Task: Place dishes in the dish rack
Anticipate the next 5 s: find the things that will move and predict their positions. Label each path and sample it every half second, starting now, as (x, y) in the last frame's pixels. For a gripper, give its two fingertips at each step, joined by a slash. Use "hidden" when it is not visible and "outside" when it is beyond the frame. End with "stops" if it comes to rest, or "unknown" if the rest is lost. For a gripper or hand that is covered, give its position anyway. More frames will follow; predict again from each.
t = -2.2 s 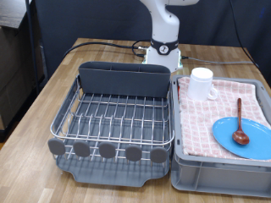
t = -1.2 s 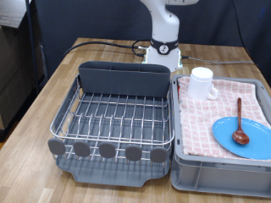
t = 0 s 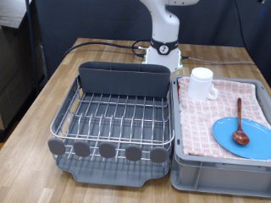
gripper: outside/(255, 2) (230, 23)/(263, 29) (234, 47)/(268, 50) (232, 58)/(265, 63) (232, 77)/(263, 82) (233, 92)/(264, 96) (235, 103)/(265, 109) (236, 111)/(266, 117) (233, 113)/(262, 120) (229, 114)/(258, 121) (232, 116)/(248, 120)

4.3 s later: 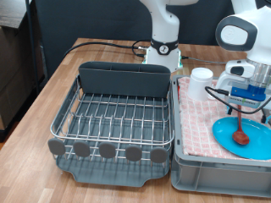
brown wooden spoon: (240, 125) (240, 124) (240, 124) (243, 121) (247, 110) (244, 90) (227, 77) (207, 66) (189, 56) (181, 47) (175, 42)
gripper: (231, 113)/(260, 121) (230, 115)/(252, 120) (238, 118)/(241, 118) (240, 116)/(243, 117) (244, 106)/(248, 107) (243, 87)/(247, 88) (236, 78)/(239, 79) (212, 66)/(214, 67) (201, 56)/(202, 58) (190, 47)/(191, 48) (182, 42)/(183, 43)

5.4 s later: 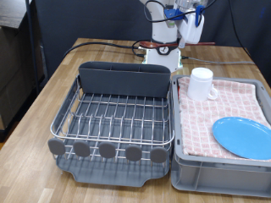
brown wooden spoon: (172, 45) (170, 47) (164, 49) (160, 49) (156, 49) (147, 53) (142, 59) (140, 63) (138, 68) stops
gripper: (179, 44)/(180, 45) (176, 45)/(177, 47) (170, 47)/(170, 48) (164, 47)/(164, 48) (162, 46)/(162, 47) (151, 50)/(151, 52) (143, 58)/(143, 59) (140, 60)/(140, 65) (139, 59)/(139, 70) (143, 53)/(142, 65) (148, 39)/(148, 50)

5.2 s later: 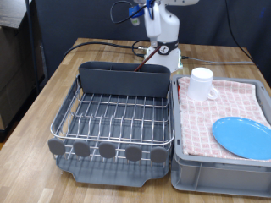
gripper: (150, 34)/(153, 45) (152, 33)/(163, 43) (161, 41)/(183, 50) (184, 44)/(211, 51) (199, 39)/(228, 47) (218, 39)/(250, 47) (225, 59)/(257, 65) (225, 80)/(256, 84) (225, 90)/(255, 94) (219, 101)/(249, 105) (215, 107)/(244, 112)

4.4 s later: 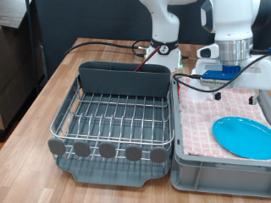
blue plate: (246, 138) (246, 138) (246, 138) (246, 138) (247, 139) (247, 140) (248, 140) (248, 139) (249, 137) (246, 133) (242, 123)
gripper: (220, 99)/(250, 103) (216, 106)/(245, 111) (213, 112)/(241, 118) (213, 117)/(241, 123) (213, 121)/(241, 126) (220, 123)/(231, 125) (220, 125)/(222, 125) (220, 123)/(222, 124) (222, 117)/(223, 118) (221, 110)/(222, 110) (221, 98)/(221, 98)

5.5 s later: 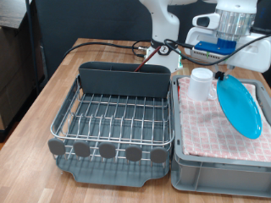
blue plate: (239, 107) (232, 88) (196, 75) (161, 62) (144, 58) (112, 54) (91, 54) (85, 59) (86, 69) (90, 81) (93, 92)
gripper: (219, 80)/(220, 80) (221, 62)/(221, 63) (191, 46)/(192, 47) (153, 30)/(153, 30) (142, 26)/(142, 27) (106, 21)/(106, 21) (81, 20)/(82, 20) (77, 25)/(78, 25) (78, 37)/(78, 38) (82, 51)/(82, 52) (84, 64)/(85, 64)

